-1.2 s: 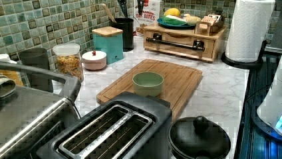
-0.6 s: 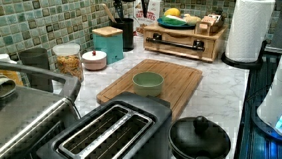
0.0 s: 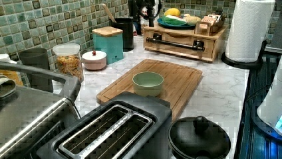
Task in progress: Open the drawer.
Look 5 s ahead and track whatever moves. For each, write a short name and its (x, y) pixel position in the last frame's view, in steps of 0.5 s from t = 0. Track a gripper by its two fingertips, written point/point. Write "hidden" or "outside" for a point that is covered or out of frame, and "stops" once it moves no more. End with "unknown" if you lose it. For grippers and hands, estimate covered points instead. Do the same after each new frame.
wooden drawer with black handle: (179, 44) (179, 44) (179, 44) (179, 44) (179, 44) (179, 44) (179, 44) (179, 44) (179, 45) (176, 46) (171, 50)
robot gripper: (139, 35)/(152, 28) (155, 36)/(164, 28) (167, 36)/(176, 29) (165, 40)/(175, 33) (164, 46)/(174, 38) (164, 52)/(172, 44) (164, 55)/(173, 47) (164, 58)/(173, 49) (164, 60)/(173, 51) (159, 63)/(168, 55) (149, 69)/(160, 60)

